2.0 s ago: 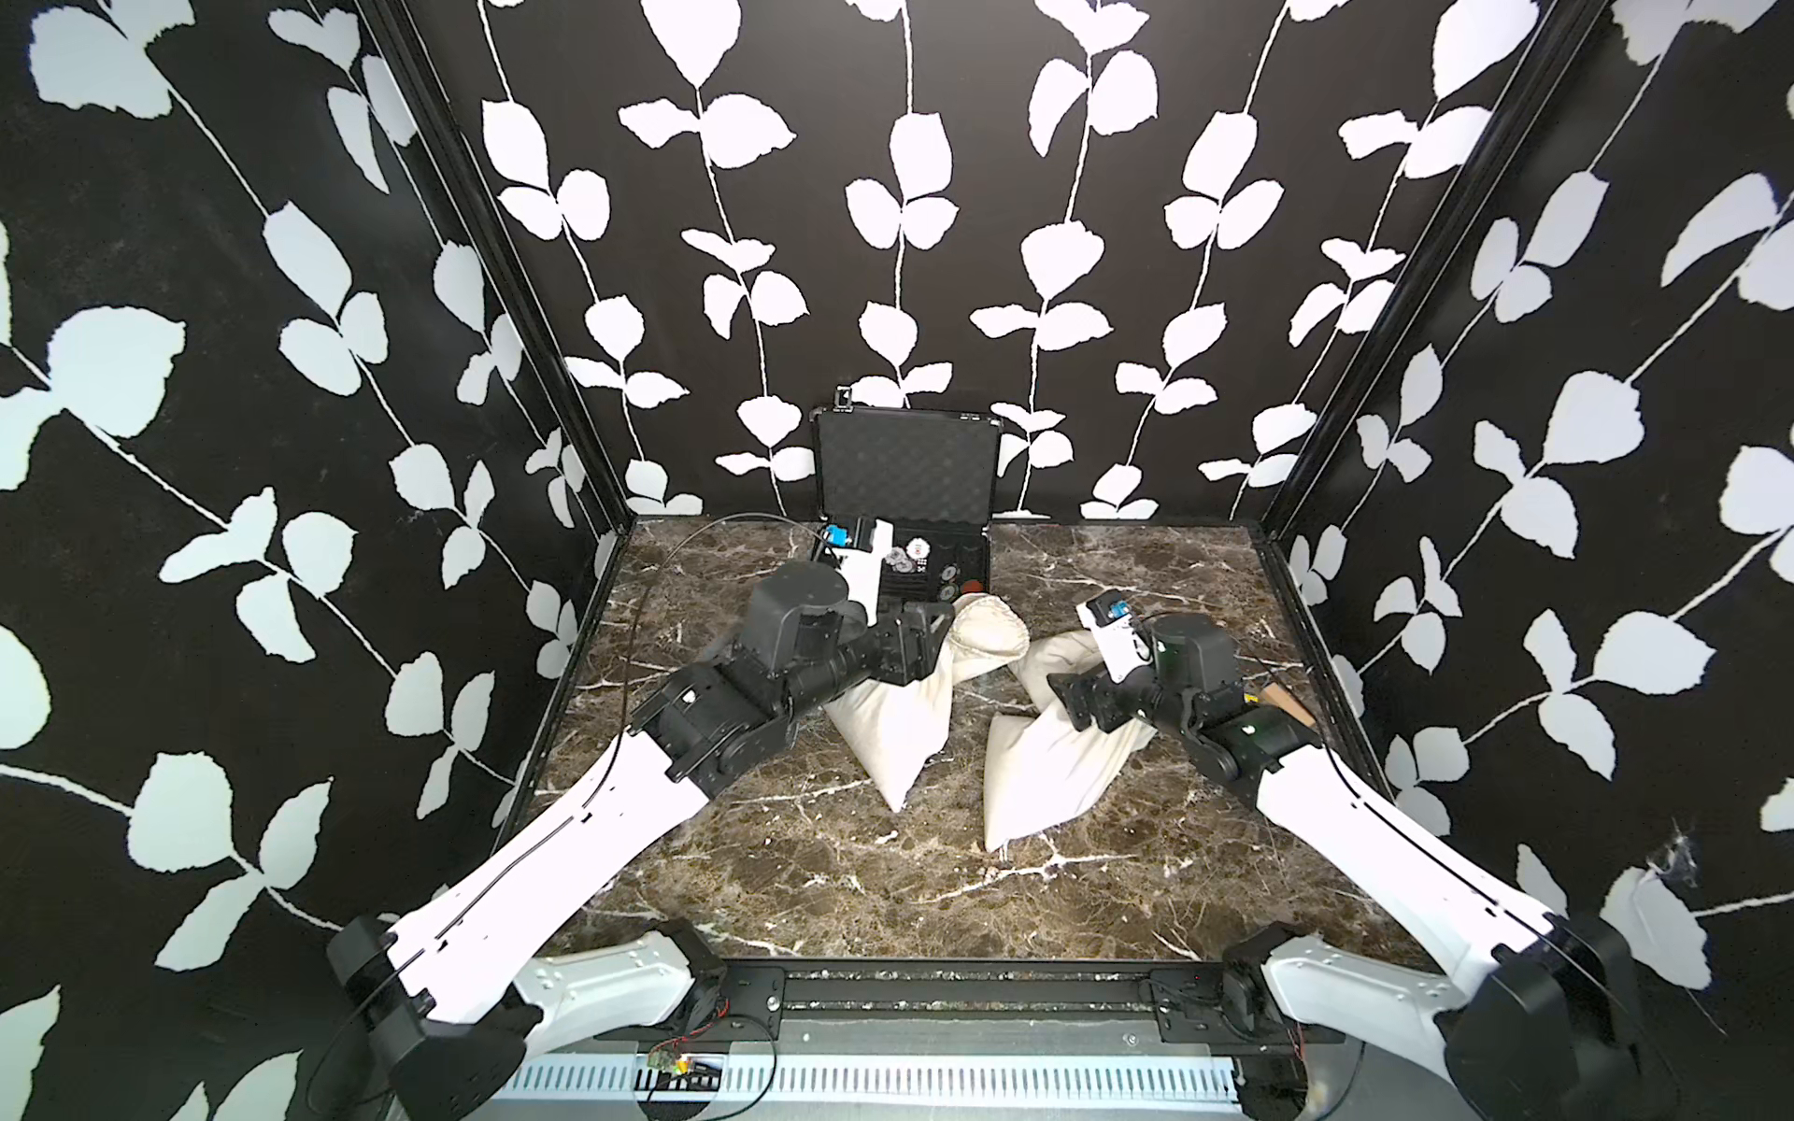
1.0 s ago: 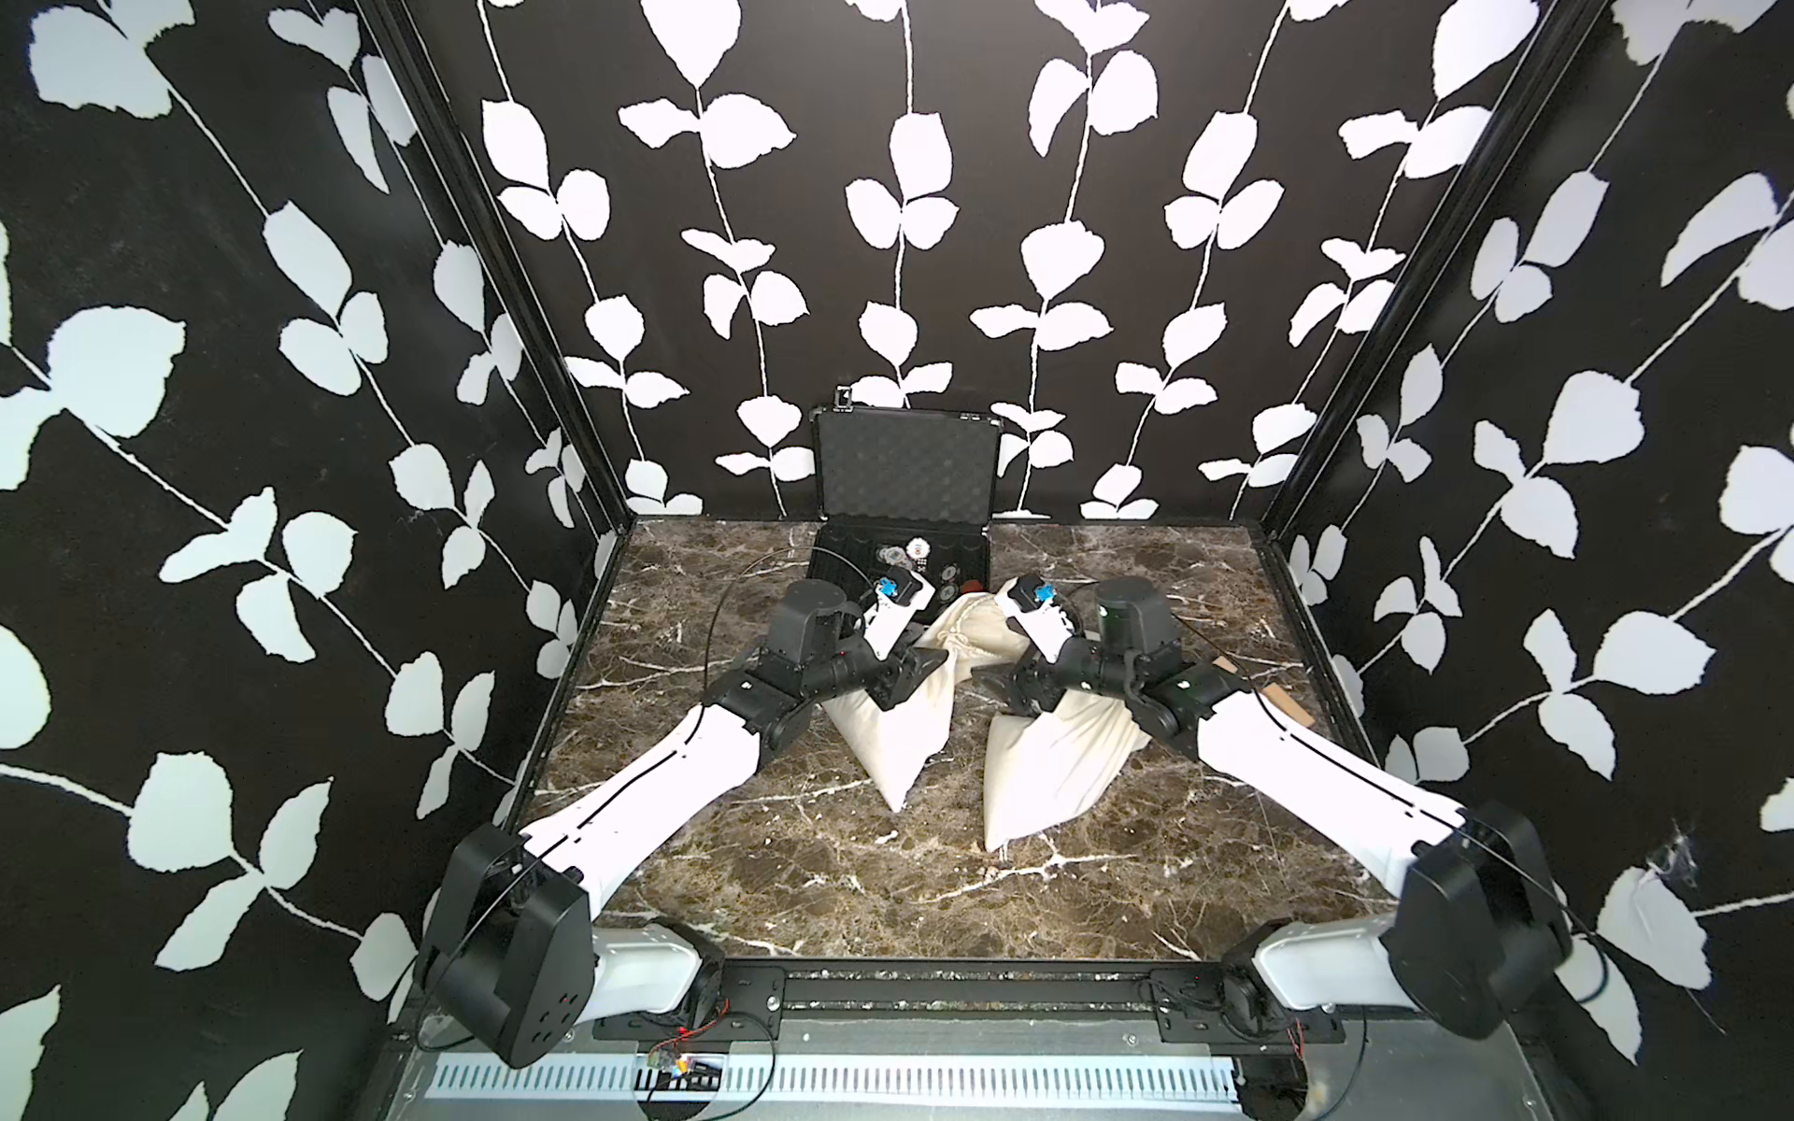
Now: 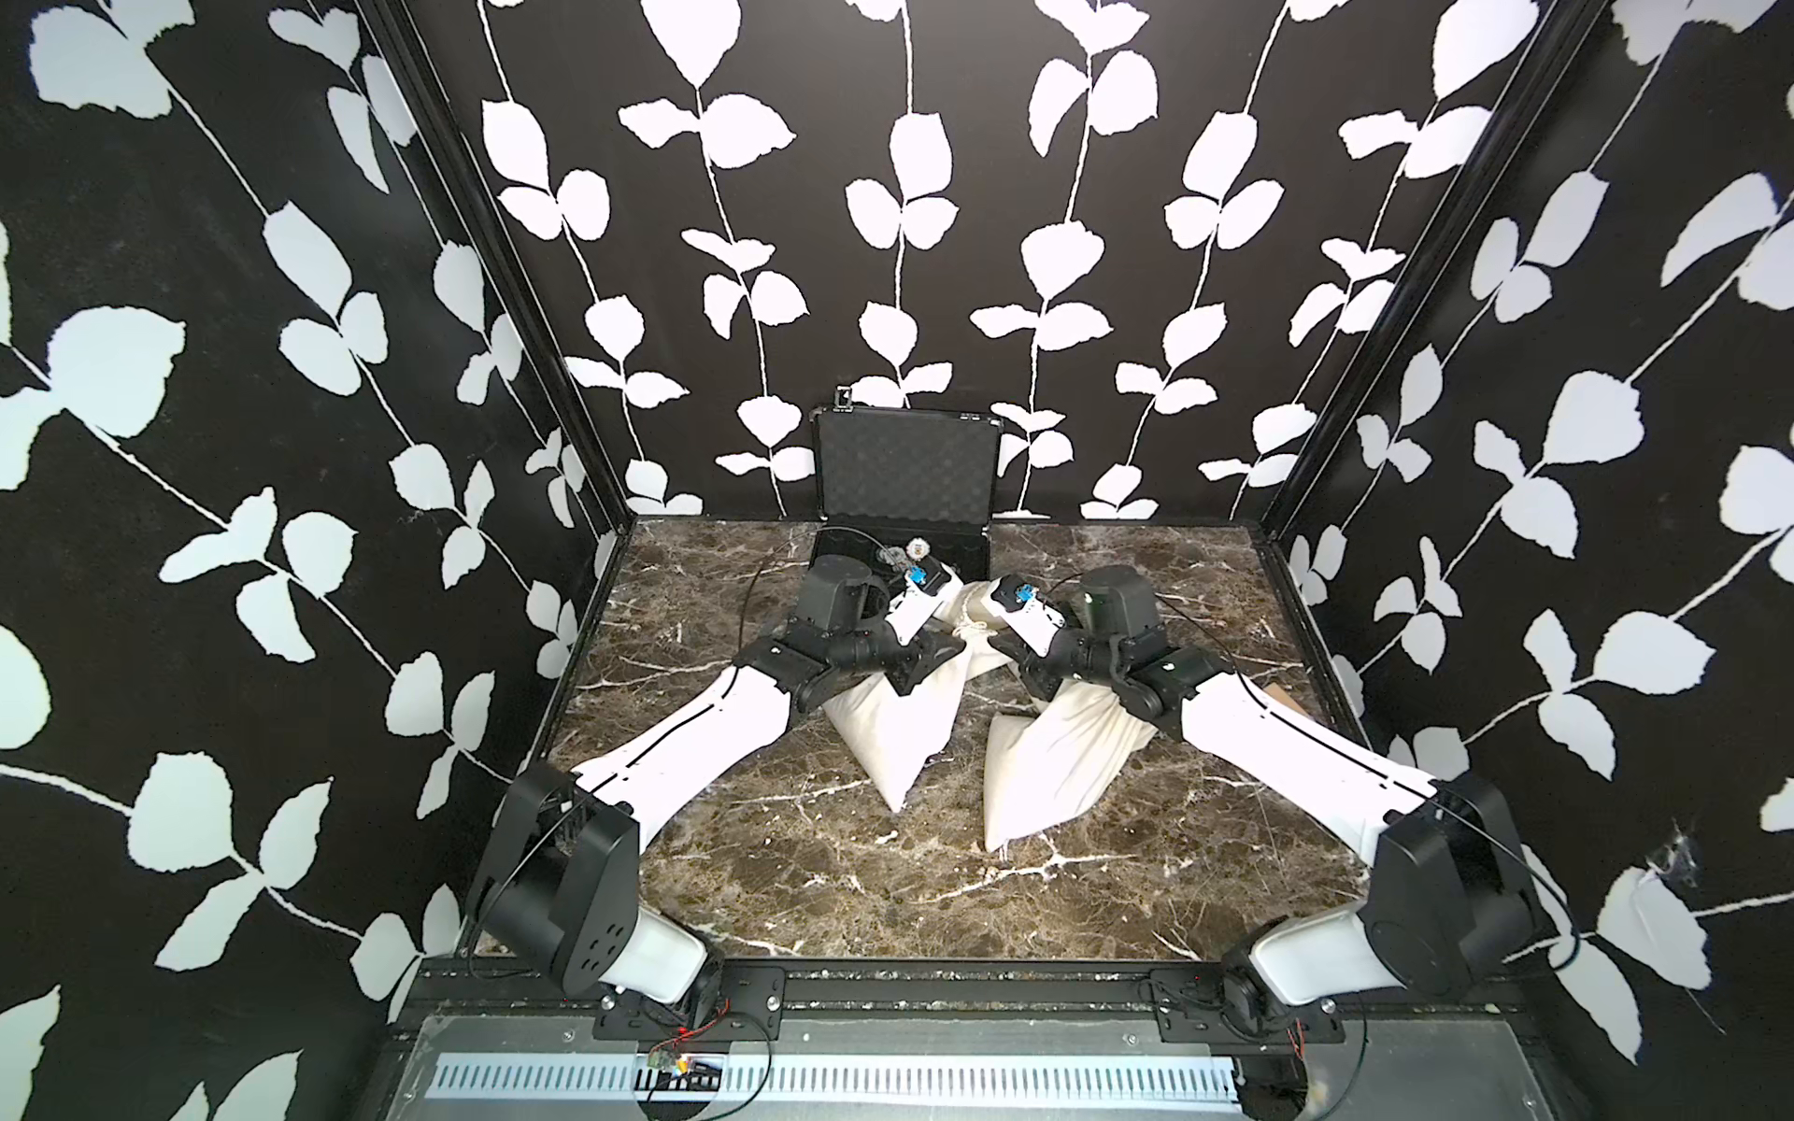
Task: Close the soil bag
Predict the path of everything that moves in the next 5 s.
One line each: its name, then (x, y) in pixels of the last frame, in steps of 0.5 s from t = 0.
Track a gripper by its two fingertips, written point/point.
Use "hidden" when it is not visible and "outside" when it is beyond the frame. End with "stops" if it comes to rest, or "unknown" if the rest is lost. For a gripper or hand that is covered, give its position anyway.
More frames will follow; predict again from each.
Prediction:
cream drawstring cloth bag: (911, 689) (911, 689) (889, 689) (883, 692) (893, 694) (924, 684) (927, 683) (925, 686) (931, 687) (950, 664) (961, 684)
left gripper: (953, 656)/(964, 642) (950, 653)/(956, 645) (947, 608)/(950, 600) (950, 608)/(953, 600) (930, 572)/(933, 564) (914, 545)/(917, 537) (911, 534)/(912, 526) (911, 532)/(911, 524) (883, 555)/(883, 546) (846, 474)/(846, 462) (774, 494)/(771, 479)
right gripper: (990, 645)/(998, 633) (995, 642)/(1004, 631) (1004, 664)/(1015, 650) (950, 631)/(959, 614) (944, 611)/(957, 594) (963, 613)/(977, 592) (945, 626)/(964, 608) (919, 617)/(934, 595) (900, 583)/(911, 574) (967, 566)/(975, 558) (1006, 650)/(1015, 636)

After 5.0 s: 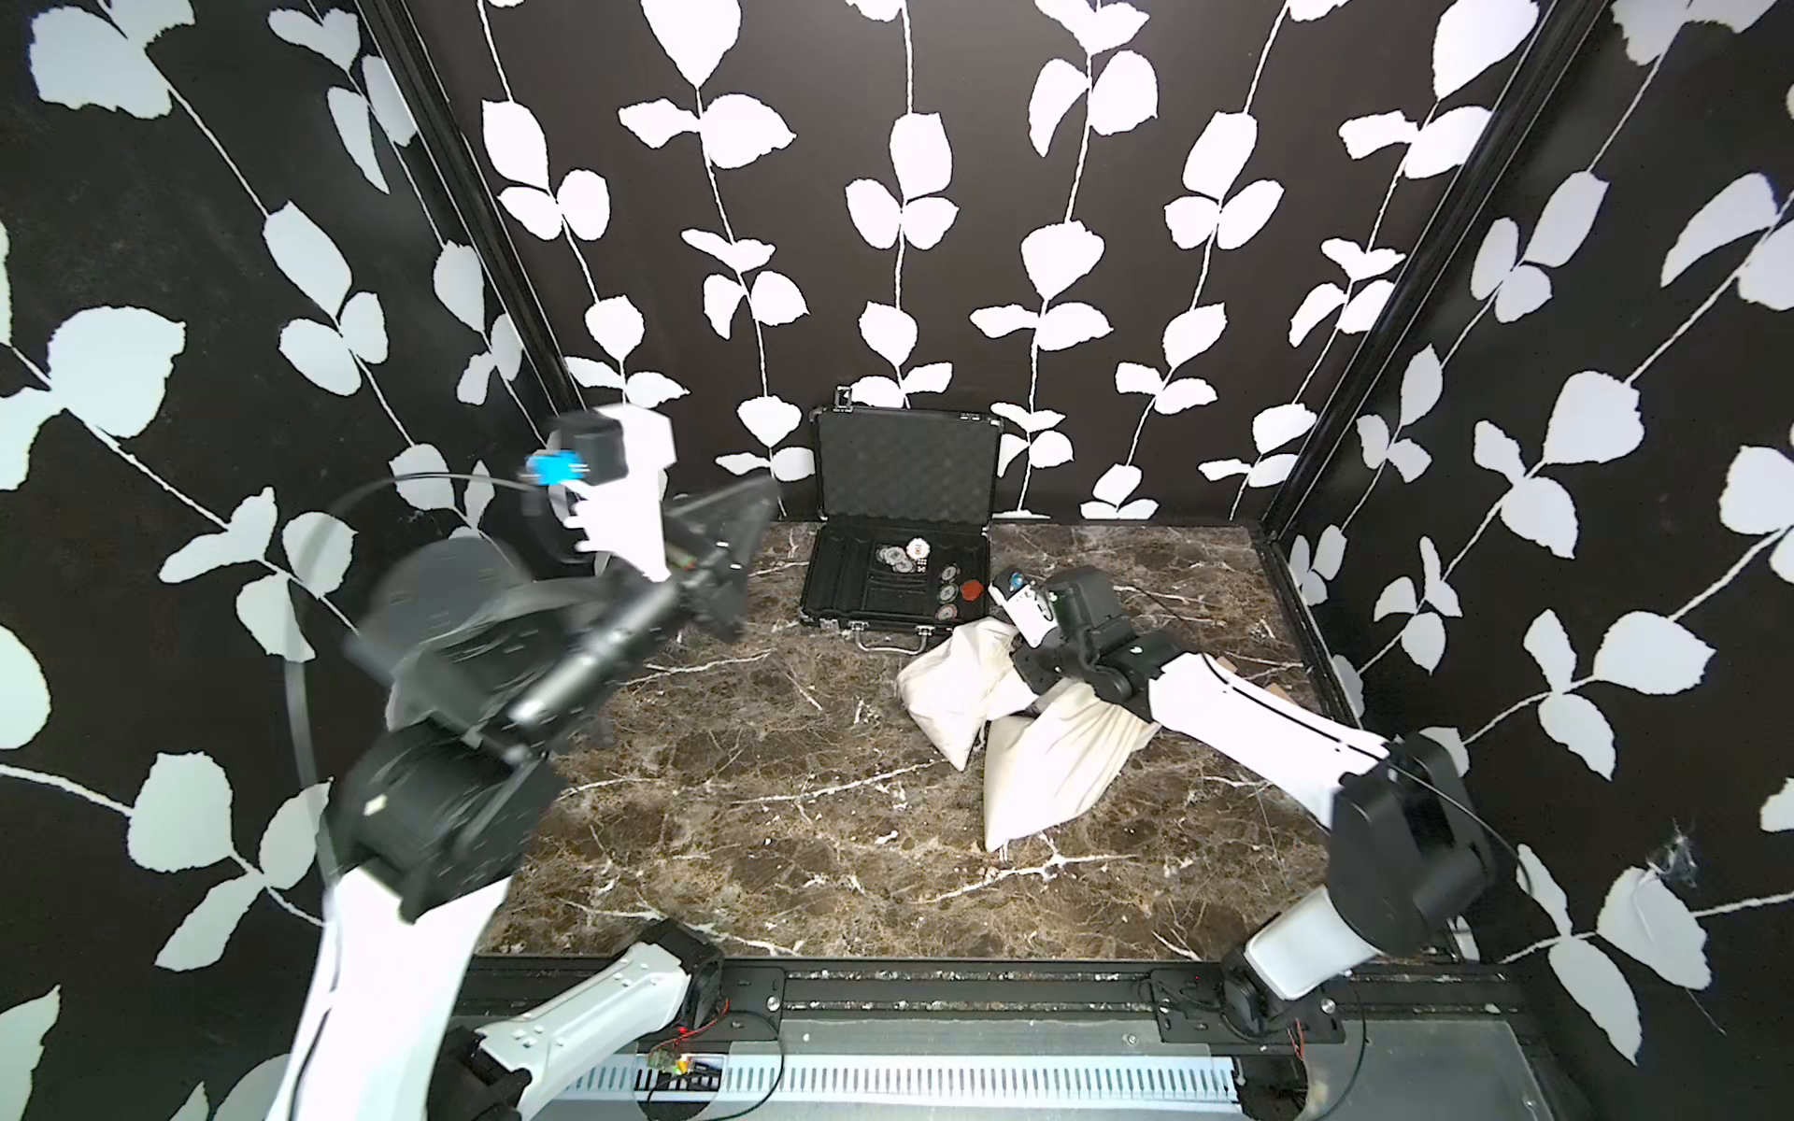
left gripper: (774, 493)/(771, 479) (937, 636)/(946, 615) (973, 663)/(983, 646) (958, 637)/(963, 629) (947, 595)/(950, 586) (964, 580)/(964, 572) (961, 581)/(961, 573) (937, 586)/(937, 578) (923, 569)/(923, 560) stops
right gripper: (1006, 650)/(1015, 636) (990, 627)/(998, 615) (984, 621)/(992, 610) (975, 624)/(988, 611) (955, 634)/(977, 617) (952, 637)/(971, 617) (960, 620)/(974, 601) (951, 604)/(965, 590) (939, 594)/(953, 580) (955, 589)/(969, 577) (962, 612)/(977, 598)

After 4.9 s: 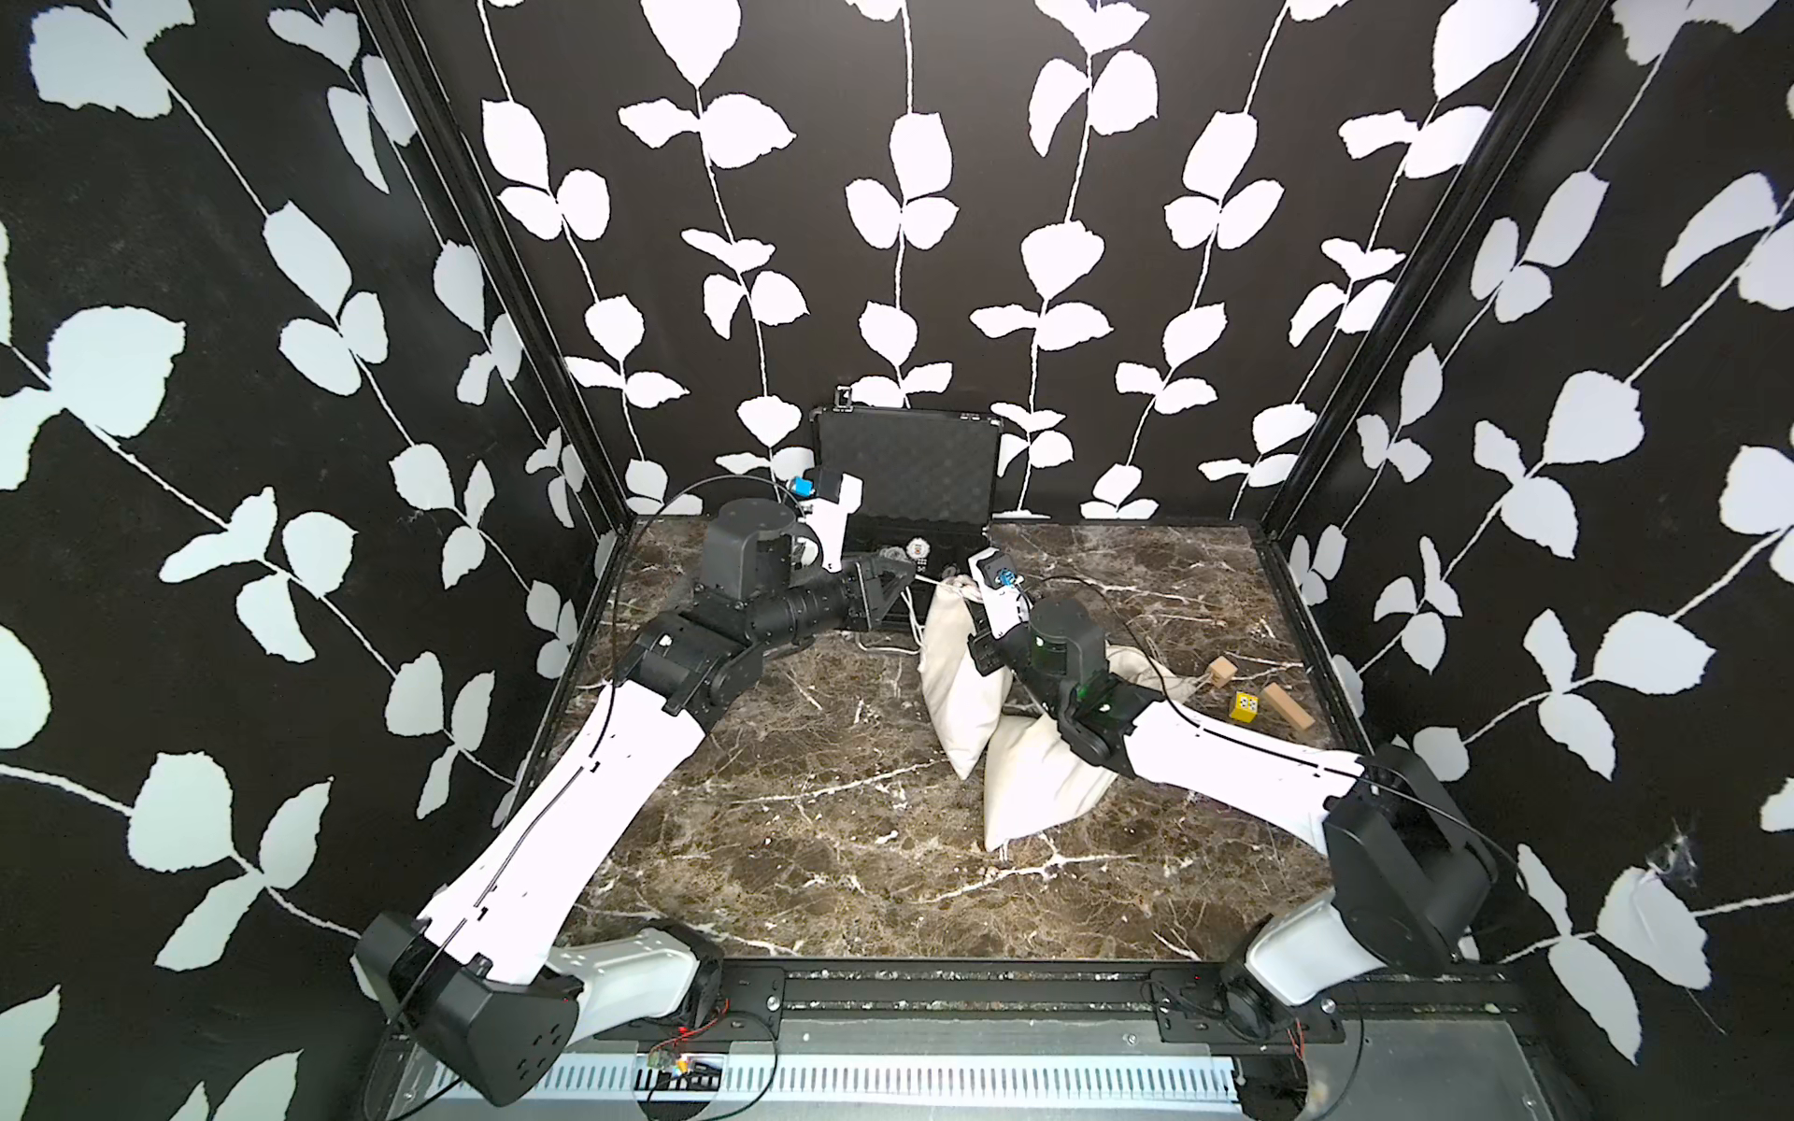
cream drawstring cloth bag: (961, 678) (953, 681) (911, 689) (918, 688) (922, 687) (927, 677) (936, 676) (948, 668) (970, 662) (945, 670) (947, 672)
left gripper: (914, 575)/(914, 566) (917, 558)/(917, 549) (922, 544)/(922, 535) (922, 551)/(922, 543) (922, 555)/(922, 546) (924, 546)/(924, 537) (916, 553)/(916, 544) (921, 565)/(921, 557) (905, 637)/(905, 628) (826, 711)/(819, 688) (686, 692)/(749, 674)
right gripper: (964, 608)/(978, 594) (945, 636)/(967, 622) (933, 608)/(953, 586) (930, 592)/(946, 577) (930, 583)/(944, 572) (937, 574)/(951, 563) (929, 579)/(943, 567) (971, 600)/(983, 591) (1027, 634)/(1048, 628) (1168, 690)/(1205, 681) (1159, 702)/(1200, 688)

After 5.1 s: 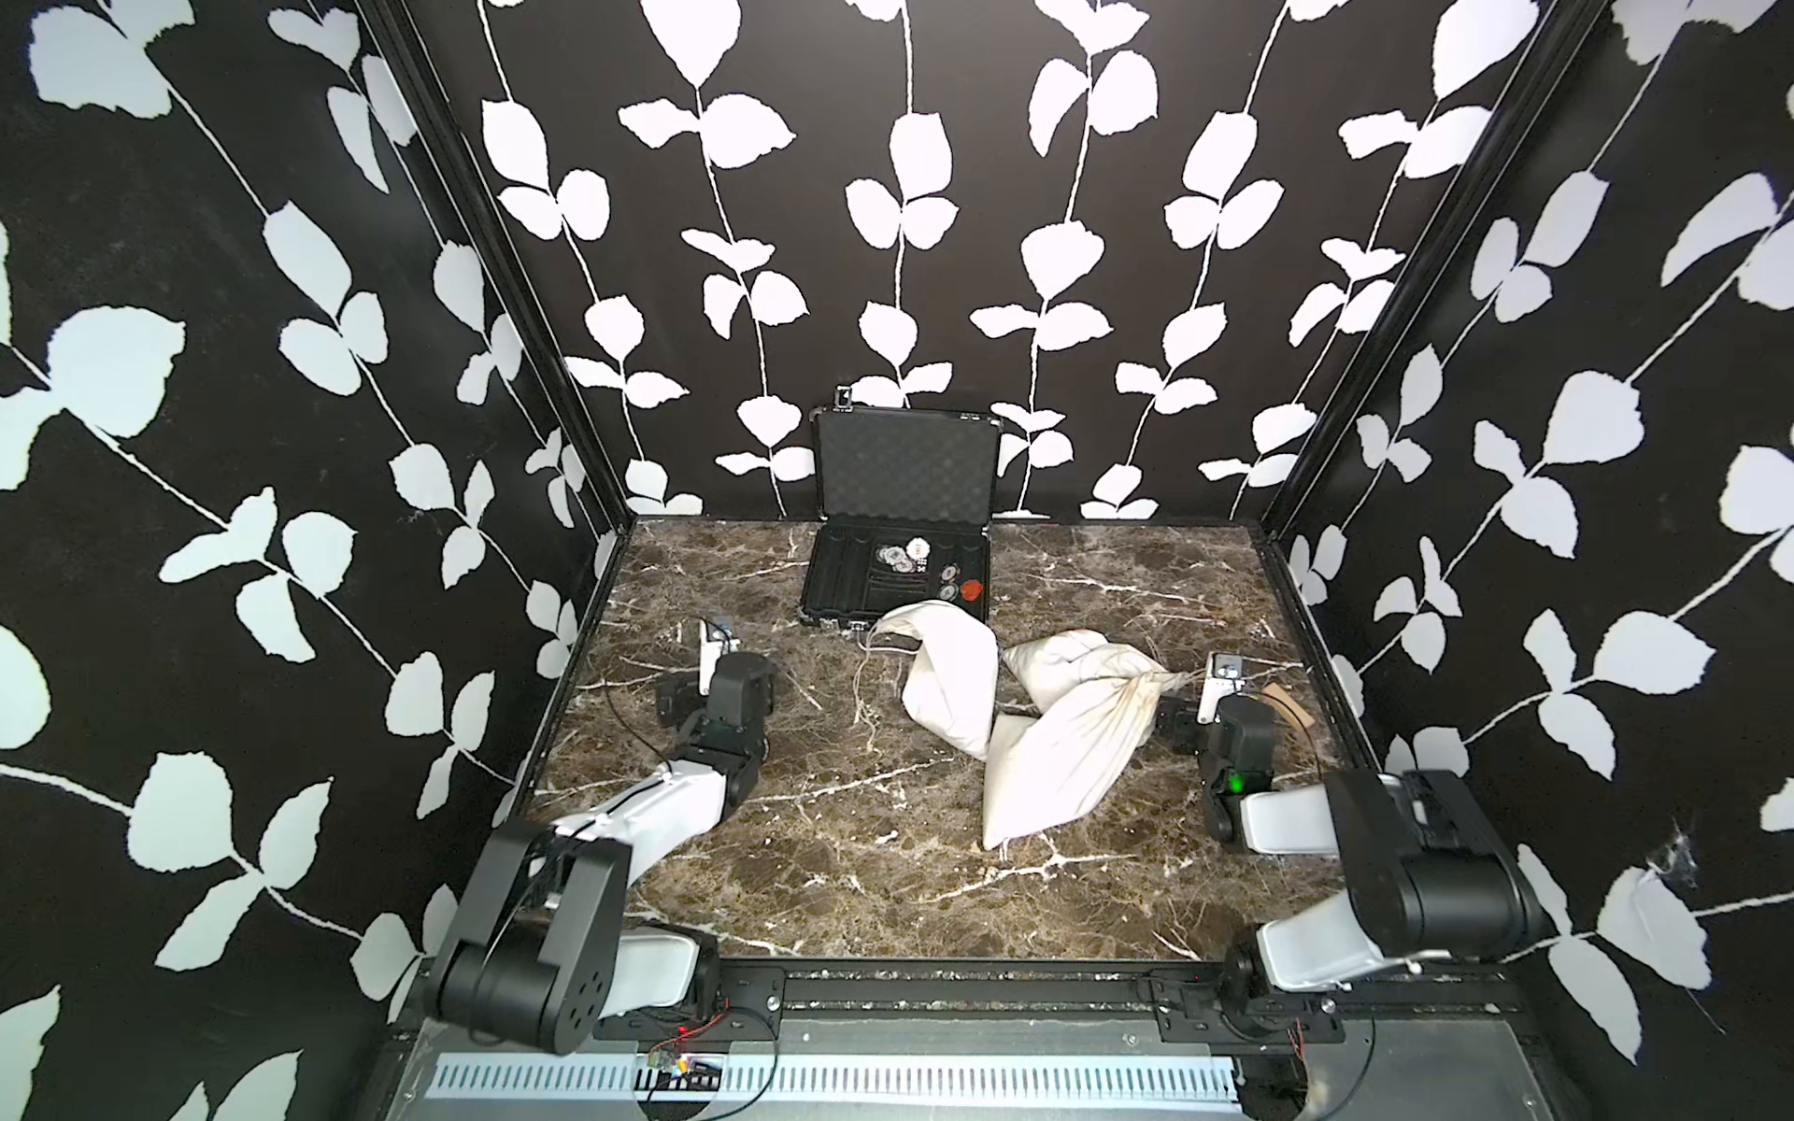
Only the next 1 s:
right gripper: (1158, 703)/(1200, 689) (1158, 678)/(1239, 673) (1158, 678)/(1239, 673)

